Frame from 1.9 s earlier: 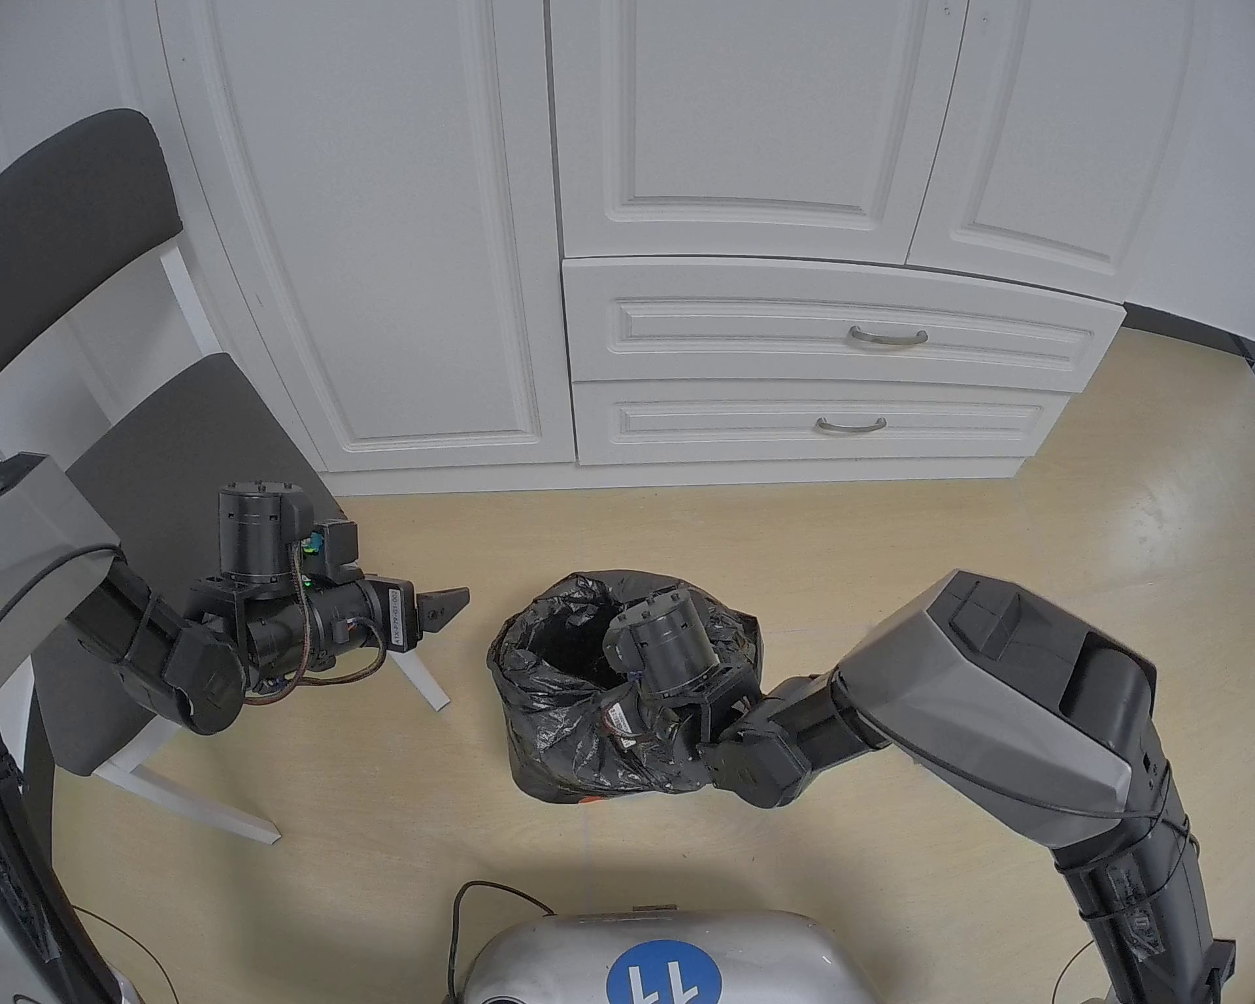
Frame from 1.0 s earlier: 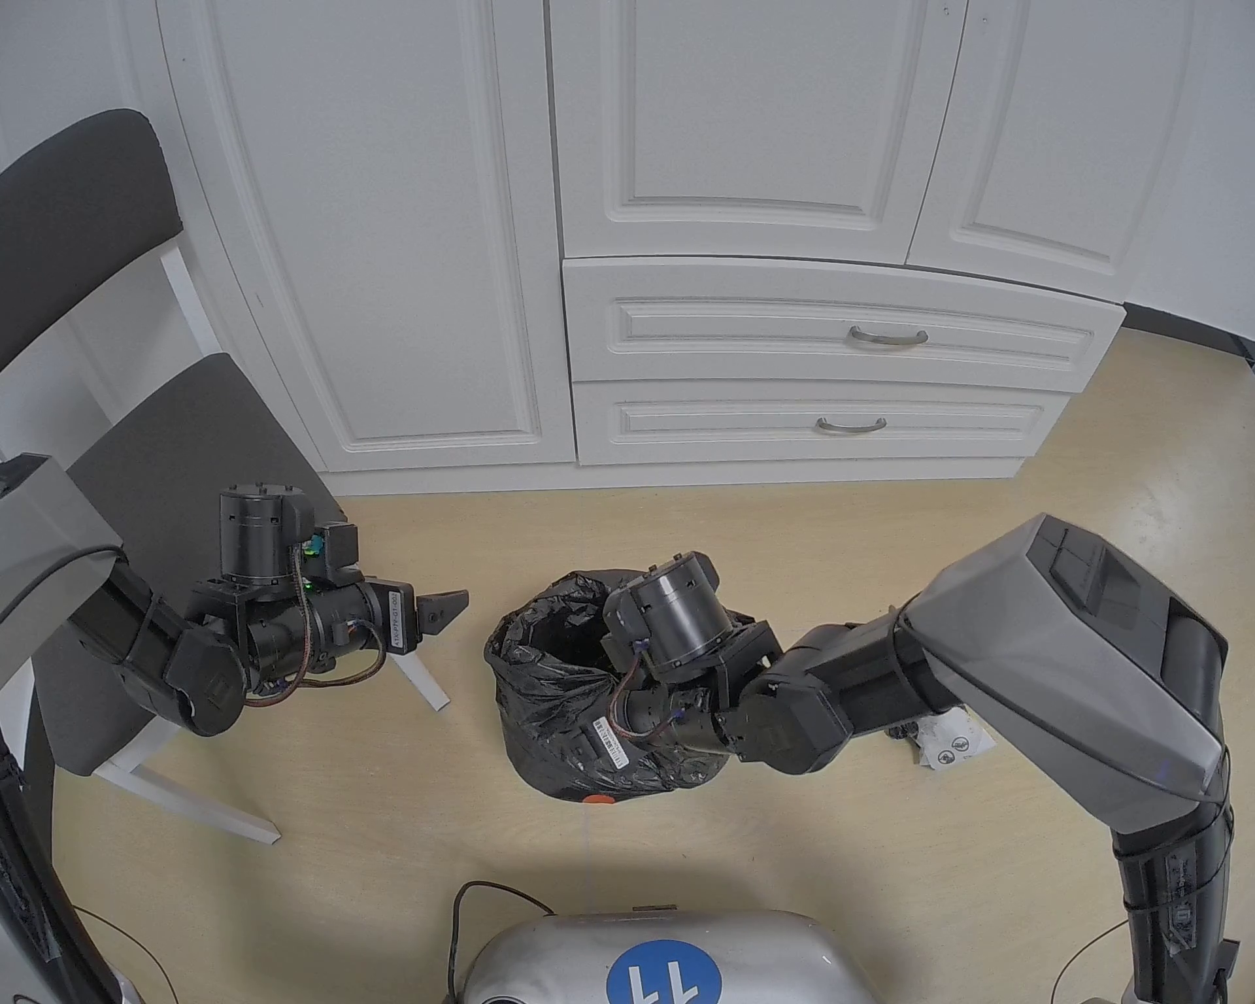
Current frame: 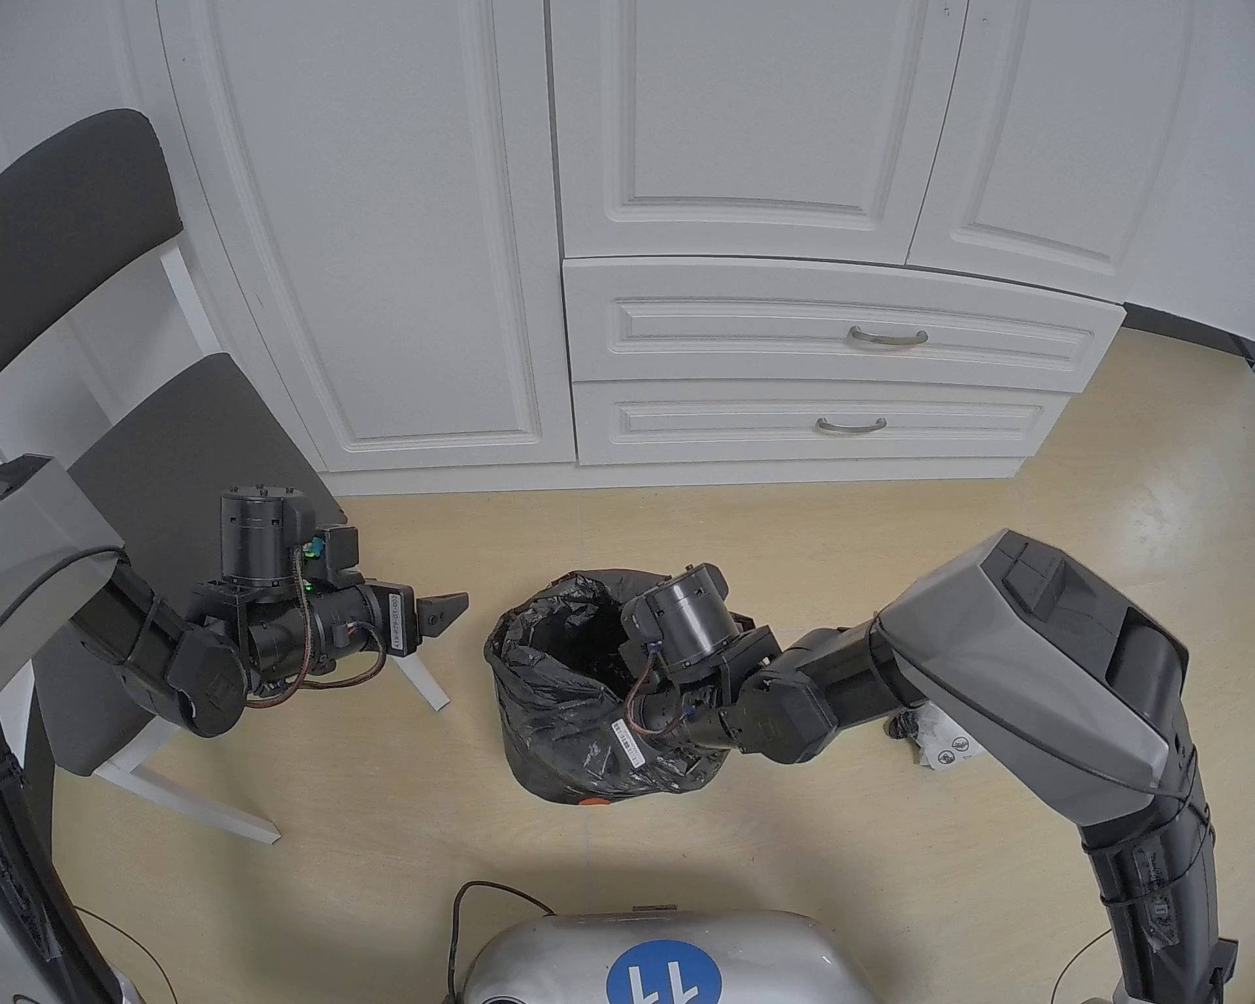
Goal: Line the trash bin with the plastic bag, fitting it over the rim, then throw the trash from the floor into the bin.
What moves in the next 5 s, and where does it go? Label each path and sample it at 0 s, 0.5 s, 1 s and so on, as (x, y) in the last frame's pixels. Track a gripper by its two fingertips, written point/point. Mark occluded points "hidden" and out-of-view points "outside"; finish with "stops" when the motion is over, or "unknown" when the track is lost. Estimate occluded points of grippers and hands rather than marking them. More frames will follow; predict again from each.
robot's left gripper: (370, 584)/(457, 596) (370, 584)/(457, 595) (374, 584)/(460, 595) (391, 586)/(478, 599) (394, 618)/(485, 633) (434, 692)/(523, 705) (452, 693)/(536, 702) (441, 681)/(523, 684) (417, 665)/(498, 665) (426, 682)/(504, 683) (434, 691)/(511, 691)
robot's right gripper: (623, 716)/(627, 713) (588, 784)/(592, 780) (557, 800)/(560, 797) (497, 816)/(575, 765) (509, 819)/(607, 762) (647, 708)/(753, 681) (728, 683)/(823, 668) (742, 677)/(834, 665) stops

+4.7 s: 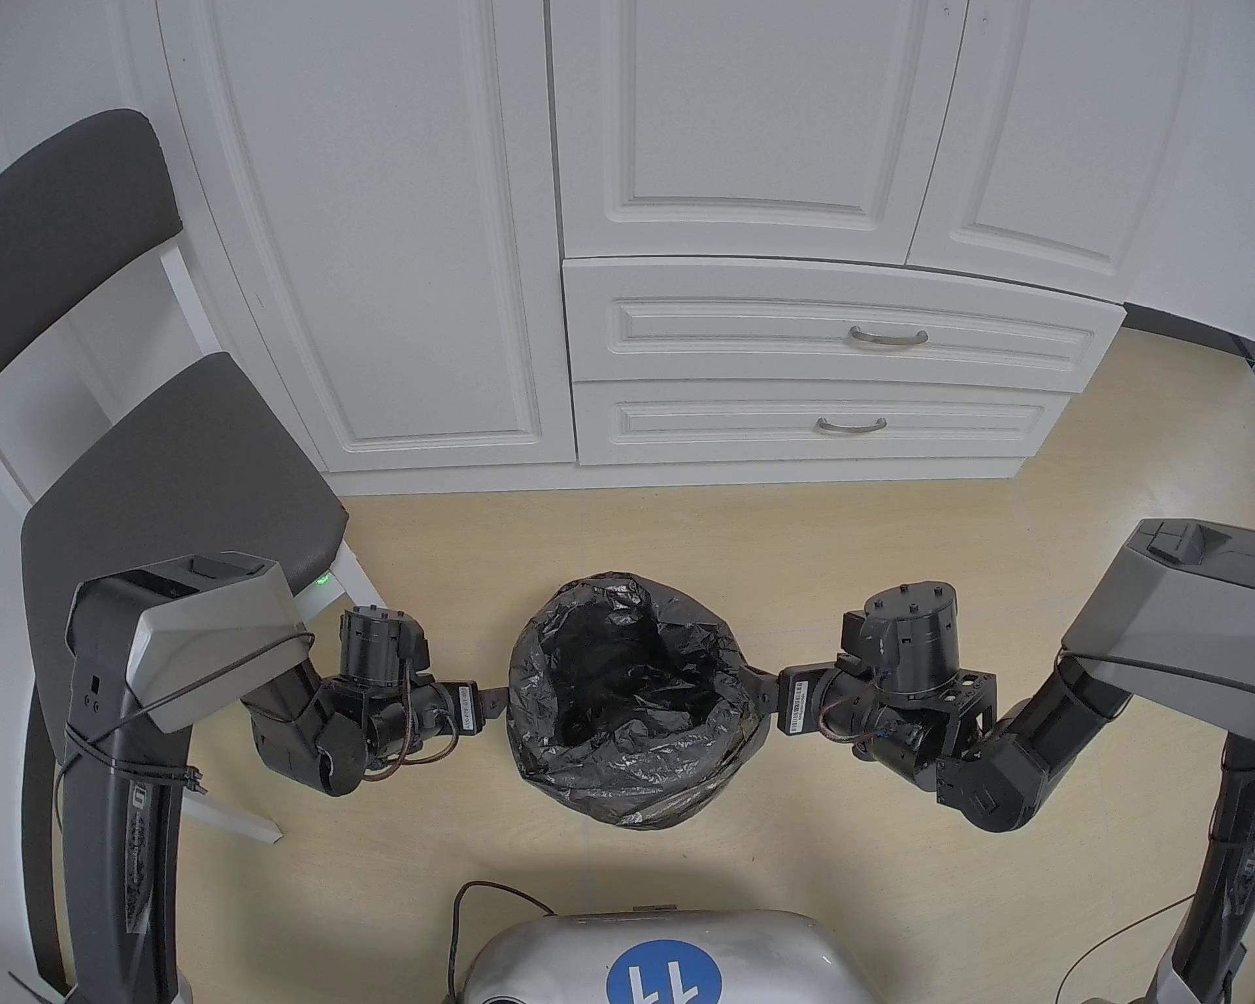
robot's left gripper: (428, 690)/(506, 691) (440, 696)/(516, 697) (420, 711)/(498, 714) (371, 718)/(456, 720) (357, 716)/(443, 718) (344, 706)/(432, 707) (316, 699)/(405, 697) (316, 697)/(404, 694) (319, 703)/(407, 700) (334, 705)/(422, 704) (406, 669)/(490, 670)
robot's right gripper: (748, 669)/(839, 658) (739, 680)/(828, 669) (697, 701)/(786, 686) (606, 771)/(690, 716) (624, 782)/(704, 723) (725, 671)/(810, 626) (764, 642)/(839, 620) (747, 676)/(816, 666) (744, 671)/(811, 665) (760, 657)/(825, 661) (800, 617)/(867, 621)

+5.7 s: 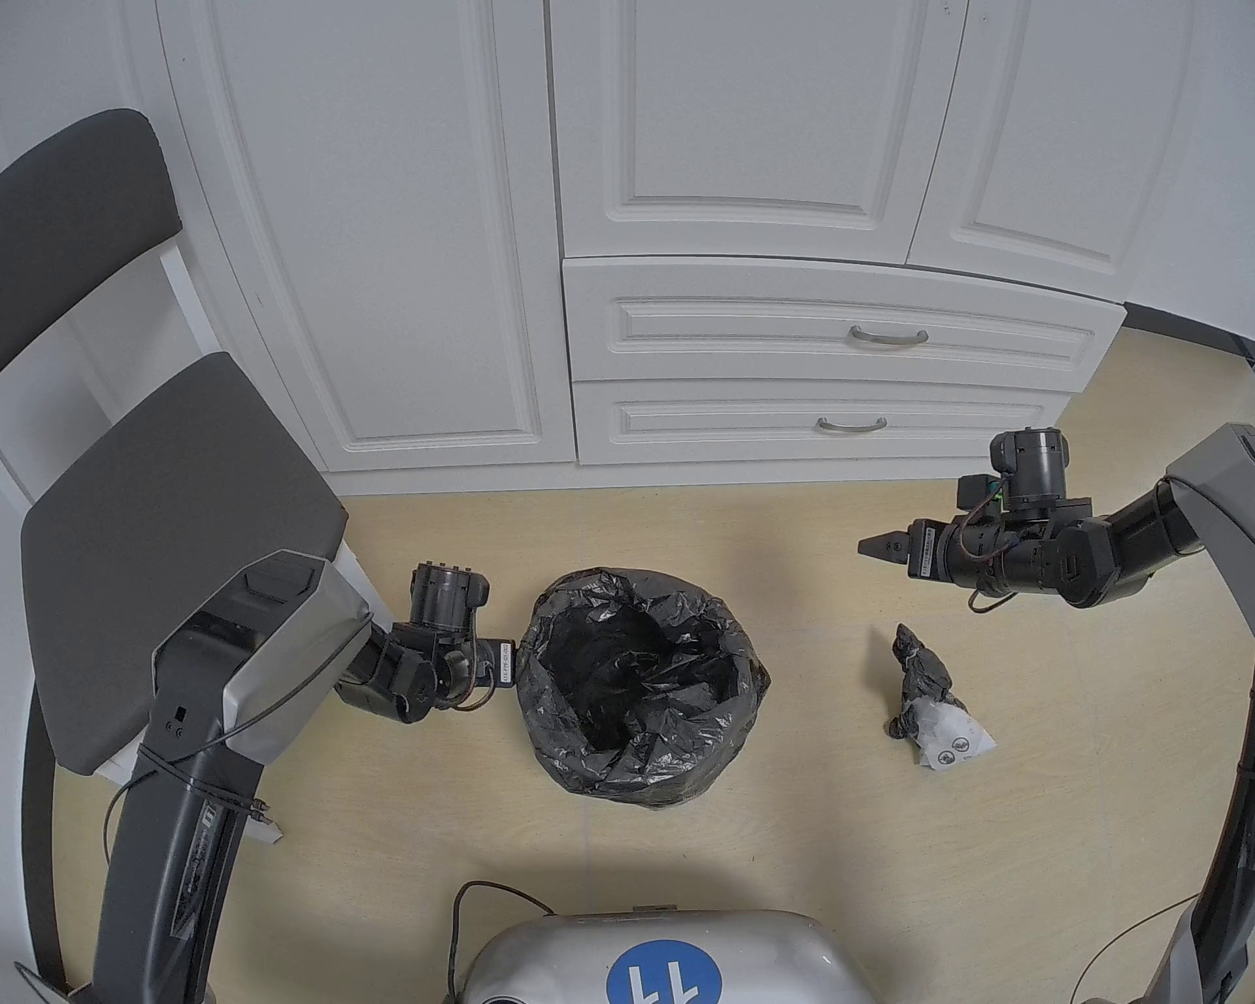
crumpled black and white trash: (935, 704) (935, 704) (935, 704) (935, 704) (935, 706) (931, 711) (924, 722) (922, 724) (921, 714) (953, 630) (1004, 484)
robot's left gripper: (449, 650)/(525, 654) (444, 657)/(520, 663) (403, 707)/(485, 727) (401, 706)/(496, 742) (390, 697)/(497, 741) (353, 686)/(467, 733) (339, 673)/(454, 716) (324, 655)/(442, 695) (324, 646)/(443, 686) (319, 624)/(439, 662) (271, 554)/(394, 582)
robot's right gripper: (865, 548)/(931, 559) (892, 552)/(956, 559) (928, 550)/(992, 550) (954, 607)/(1014, 597) (924, 649)/(981, 645) (904, 711)/(960, 705) (889, 738)/(944, 728) (889, 738)/(944, 728) (922, 717)/(925, 717) (960, 644)/(962, 643) (1020, 497)/(1023, 496)

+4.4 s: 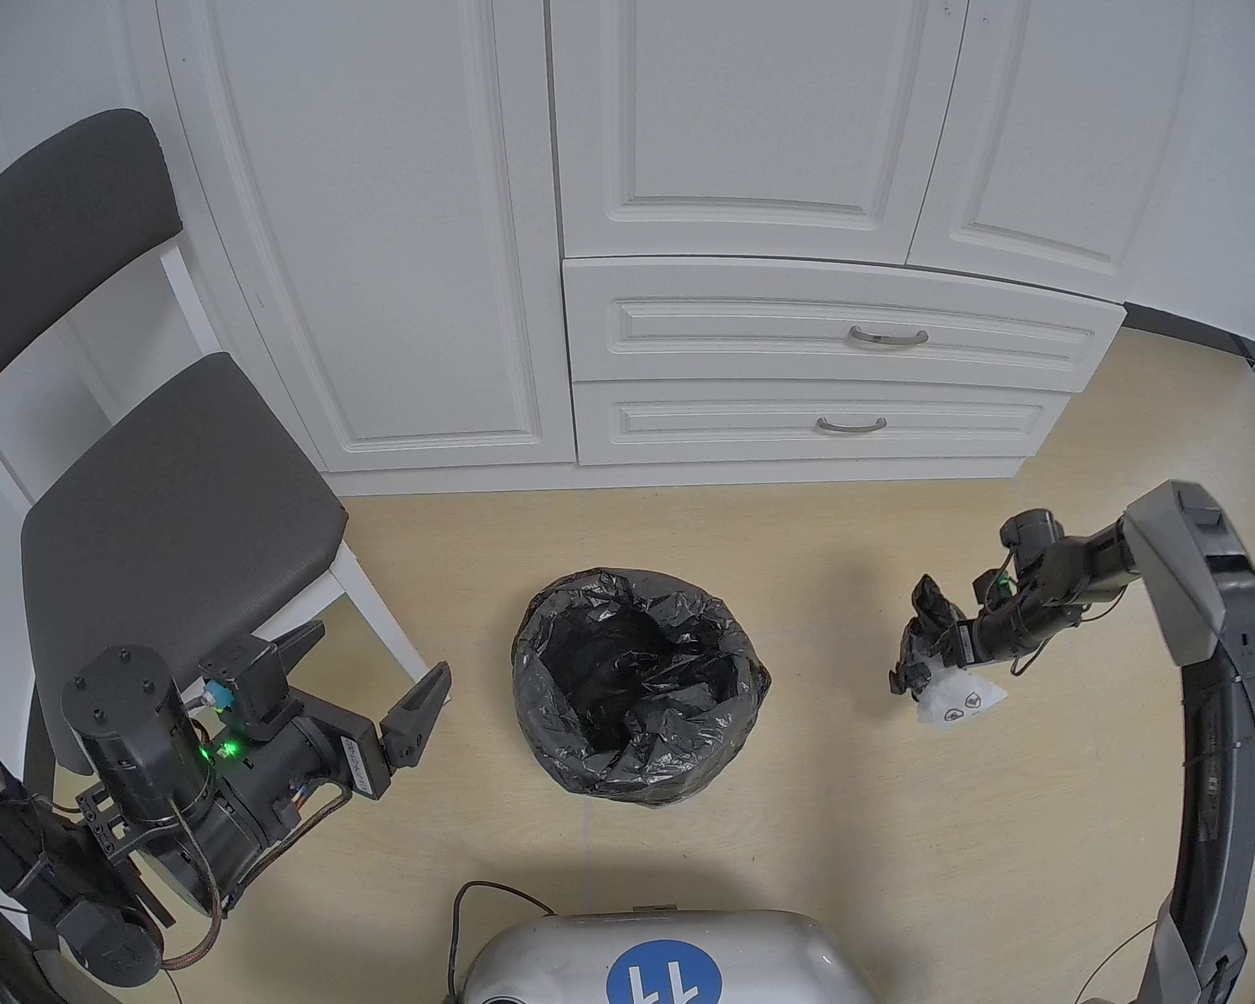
crumpled black and white trash: (943, 659) (994, 513) (877, 492) (735, 516) (657, 599) (635, 642) (637, 655) (622, 665) stops
robot's left gripper: (321, 629)/(441, 668) (290, 579)/(413, 612) (151, 449)/(270, 458) (55, 392)/(163, 378) (22, 374)/(124, 354) (25, 378)/(127, 359) (28, 382)/(130, 363) (28, 381)/(130, 362) (30, 384)/(133, 367) (53, 407)/(157, 398) (89, 452)/(196, 463)
robot's right gripper: (948, 664)/(951, 664) (1007, 526)/(1011, 525) (954, 444)/(958, 442) (718, 560)/(722, 557) (634, 614)/(638, 614) (645, 650)/(649, 650) (650, 665)/(653, 665) (604, 666)/(679, 659) (621, 647)/(702, 633) (742, 657)/(832, 622) (904, 619)/(993, 587)

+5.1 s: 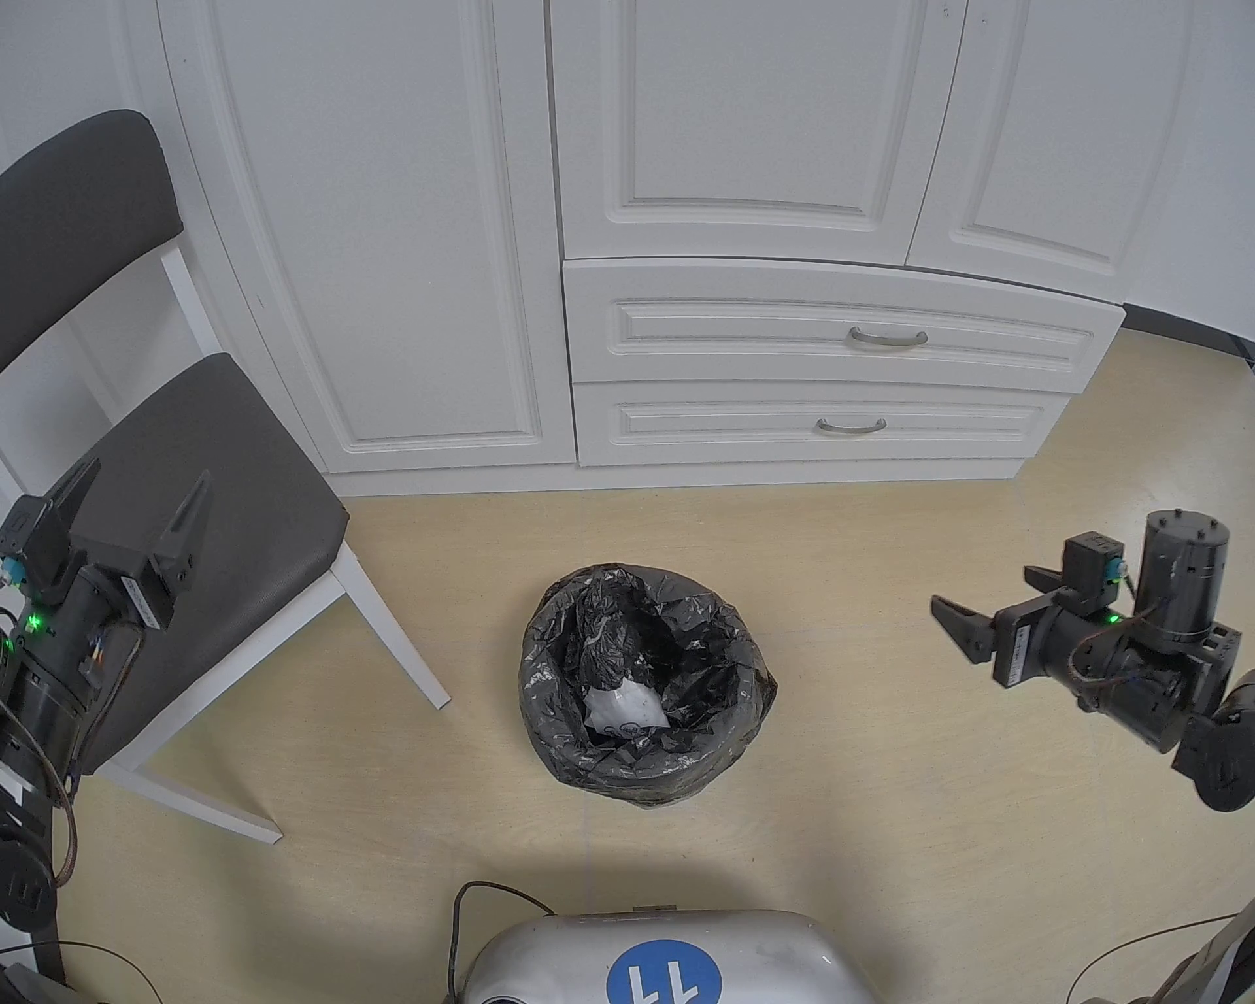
robot's left gripper: (96, 466)/(203, 481) (109, 520)/(214, 541) outside/(71, 457) outside outside outside outside outside outside/(94, 848) outside/(49, 809) outside/(123, 870)
robot's right gripper: (941, 601)/(1029, 573) (1113, 581)/(1190, 568) outside outside outside outside outside outside outside outside outside

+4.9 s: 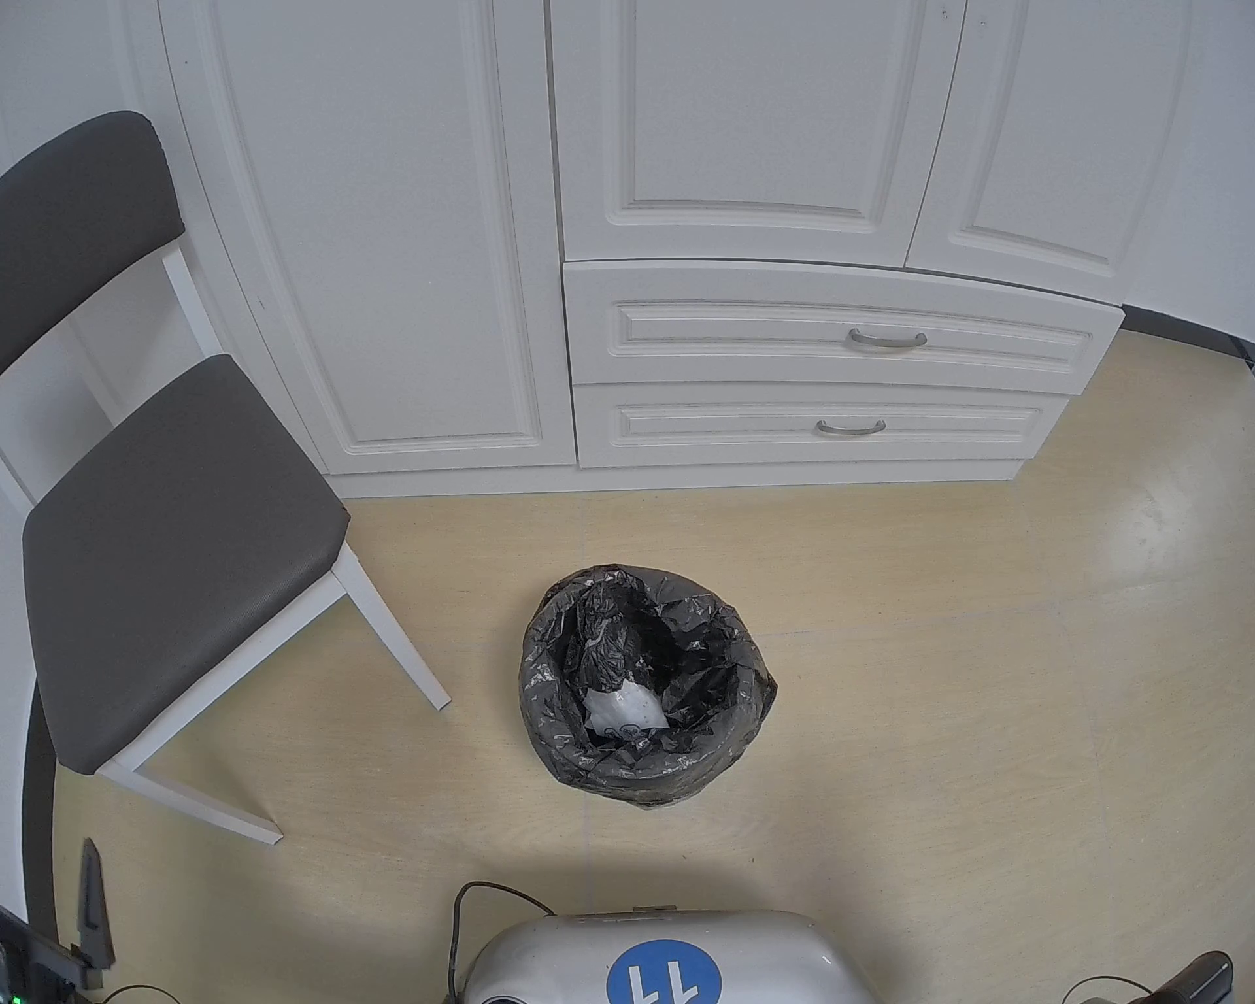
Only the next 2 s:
robot's left gripper: outside/(86, 839) (50, 818)/(166, 907) (57, 841)/(151, 892) stops
robot's right gripper: outside outside (1205, 818)/outside (1160, 865)/(1230, 806) (1167, 856)/(1235, 808)

